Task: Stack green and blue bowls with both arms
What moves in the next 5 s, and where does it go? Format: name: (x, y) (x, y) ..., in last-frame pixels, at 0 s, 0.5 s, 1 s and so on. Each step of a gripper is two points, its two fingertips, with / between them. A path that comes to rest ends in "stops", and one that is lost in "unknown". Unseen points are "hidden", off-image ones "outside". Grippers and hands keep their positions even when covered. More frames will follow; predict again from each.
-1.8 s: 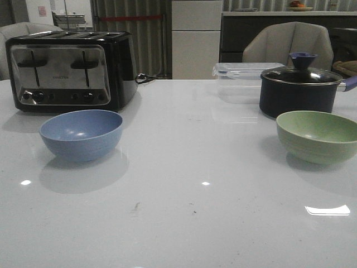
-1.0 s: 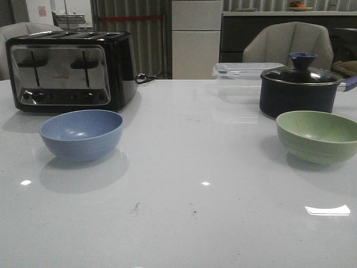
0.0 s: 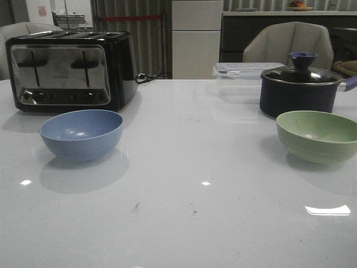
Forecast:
green bowl: (319, 137) (319, 137) (319, 137) (313, 132) (297, 119) (281, 106) (234, 119) (197, 168) stops
robot's right gripper: outside outside outside outside (343, 138)/outside (350, 132)/outside (251, 109)/(261, 109) (223, 160)/(234, 159) (215, 120)/(237, 117) (288, 57)/(316, 53) outside

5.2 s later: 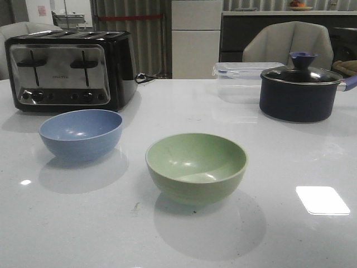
blue bowl: (81, 135) (81, 135) (81, 135) (81, 135) (79, 135) (105, 105) (170, 110) (193, 141) (196, 151) stops
robot's left gripper: outside outside (4, 114)/(44, 117) (35, 132)/(66, 135) (46, 135)/(56, 136) (64, 107)/(71, 107) (134, 98)/(141, 99) (164, 126)/(171, 128) (159, 134)/(178, 139) (146, 60)/(169, 62) (59, 36)/(83, 39)

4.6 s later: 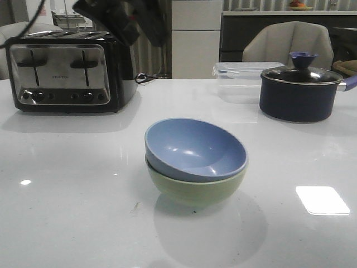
robot's left gripper: (134, 45)/(157, 47) (30, 44)/(52, 48) outside outside outside outside outside outside stops

